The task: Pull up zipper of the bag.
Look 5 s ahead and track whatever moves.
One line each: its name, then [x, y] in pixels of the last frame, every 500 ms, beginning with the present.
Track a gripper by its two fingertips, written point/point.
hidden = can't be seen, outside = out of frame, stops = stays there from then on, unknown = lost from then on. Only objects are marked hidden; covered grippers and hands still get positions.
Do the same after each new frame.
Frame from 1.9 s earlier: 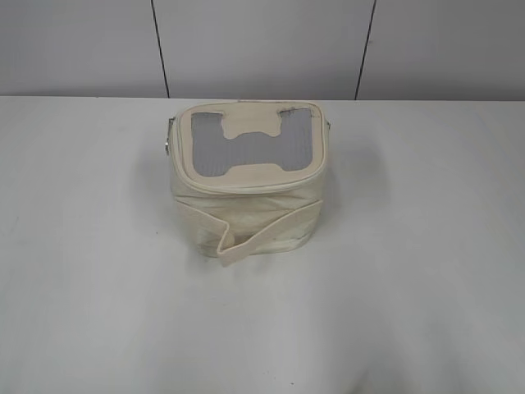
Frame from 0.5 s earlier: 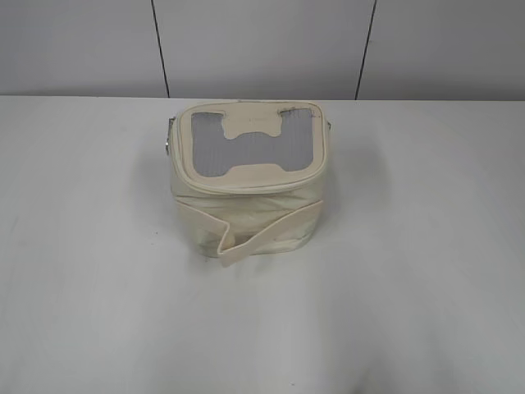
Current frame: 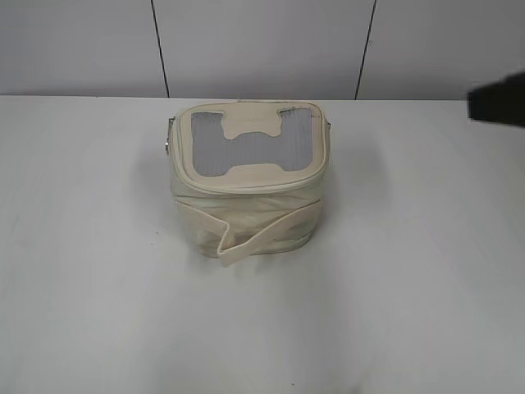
metal ring zipper pull: [169, 137] [169, 137] [169, 137] [167, 137] [166, 137] [166, 137] [166, 137] [167, 136] [170, 134] [166, 134] [155, 136]
robot's left gripper: outside outside outside outside [54, 55]/[68, 56] [120, 131]/[131, 138] [155, 152]/[167, 167] [160, 144]/[174, 157] [173, 140]/[176, 143] [167, 151]/[168, 152] [142, 140]/[143, 140]
robot's right gripper: [472, 100]/[501, 88] [266, 47]/[279, 42] [211, 95]/[222, 90] [217, 118]/[218, 117] stops

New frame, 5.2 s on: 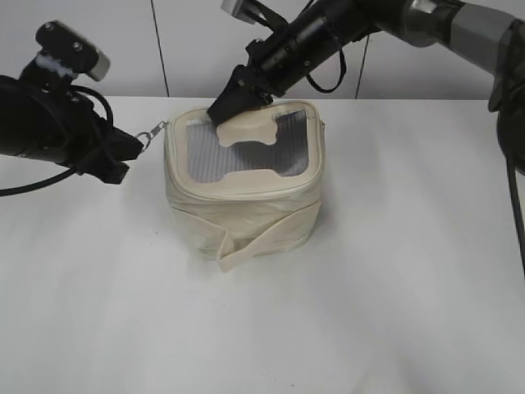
metal ring zipper pull: [150, 137] [162, 135] [165, 136] [167, 137] [169, 136] [169, 135] [171, 135] [171, 135] [171, 134] [171, 133] [166, 134]
robot's left gripper: [137, 148]/[138, 148] [137, 137]/[137, 138] [122, 160]/[127, 164] [132, 160]/[156, 183] [141, 133]/[168, 152] [142, 128]/[168, 148] [148, 130]/[171, 146] [162, 132]/[174, 144] [170, 126]/[178, 134] [175, 133]/[176, 134] [164, 141]/[165, 141]

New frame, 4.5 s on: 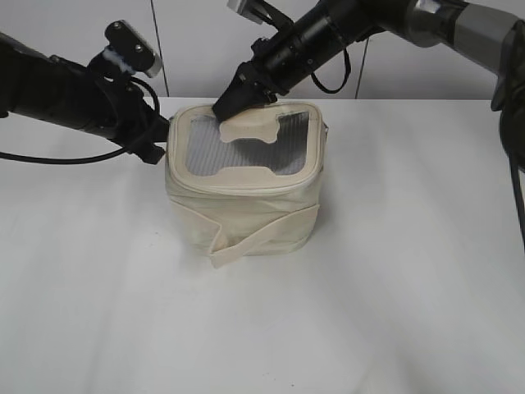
metal ring zipper pull: [171, 133] [165, 134] [158, 135] [153, 150] [152, 183] [196, 197] [241, 212] [252, 218] stops
robot's left gripper: [175, 134]/[176, 134] [164, 140]/[164, 141] [149, 151]/[150, 151] [141, 164]/[141, 164] [142, 200]/[143, 201] [200, 229]/[201, 231] [239, 240]/[240, 242] [262, 248]/[272, 262] [162, 117]/[186, 133] [258, 69]/[272, 81] [258, 111]/[267, 123]
robot's right gripper: [215, 116]/[216, 116] [215, 116]/[216, 116] [215, 116]/[216, 115] [213, 116]/[214, 116] [211, 116]/[213, 116] [212, 117]/[214, 118] [212, 116]/[213, 116] [217, 104]/[228, 106] [322, 55]/[331, 61] [371, 134]/[381, 137] [358, 139]/[378, 141]

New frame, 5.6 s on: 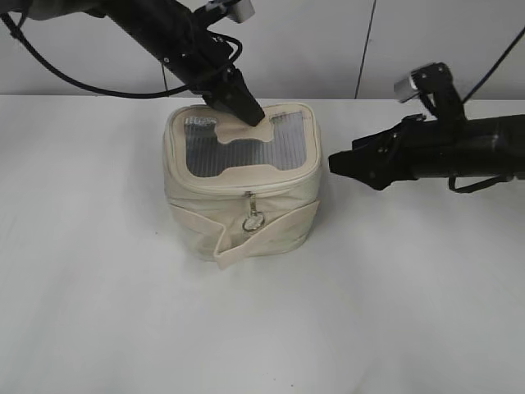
metal ring zipper pull: [253, 214] [252, 213] [252, 213] [252, 213] [253, 212] [253, 211] [254, 209] [255, 210] [255, 211] [245, 210] [234, 210]
metal ring zipper pull: [318, 140] [318, 140] [318, 140] [318, 140] [318, 140] [317, 139] [316, 138] [325, 151] [330, 173] [287, 199] [243, 212]
robot's right gripper: [331, 162]/[351, 149] [310, 171]/[330, 157] [309, 162]/[328, 153] [306, 163]/[325, 154] [307, 177]/[325, 167] [297, 159]/[312, 151] [305, 150]/[305, 150] [324, 164]/[324, 164] [339, 192]/[339, 192] [286, 227]/[287, 227] [219, 232]/[221, 231]

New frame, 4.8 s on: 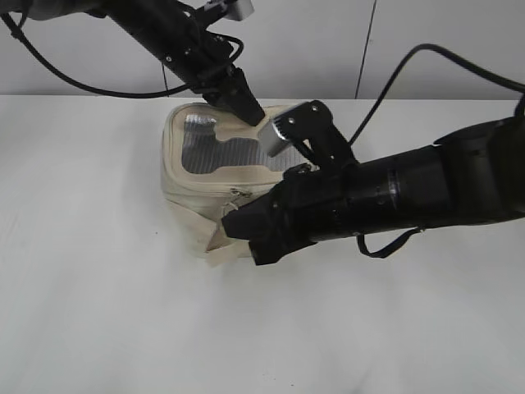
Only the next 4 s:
metal ring zipper pull: [240, 209] [246, 214] [251, 218] stops
robot's left gripper: [260, 119]/[261, 120] [257, 97]/[267, 102] [175, 29]/[191, 30] outside outside stops
robot's right gripper: [225, 226]/[226, 226] [238, 256]/[263, 240] [364, 207]/[397, 208] [464, 239]/[504, 236] outside outside stops

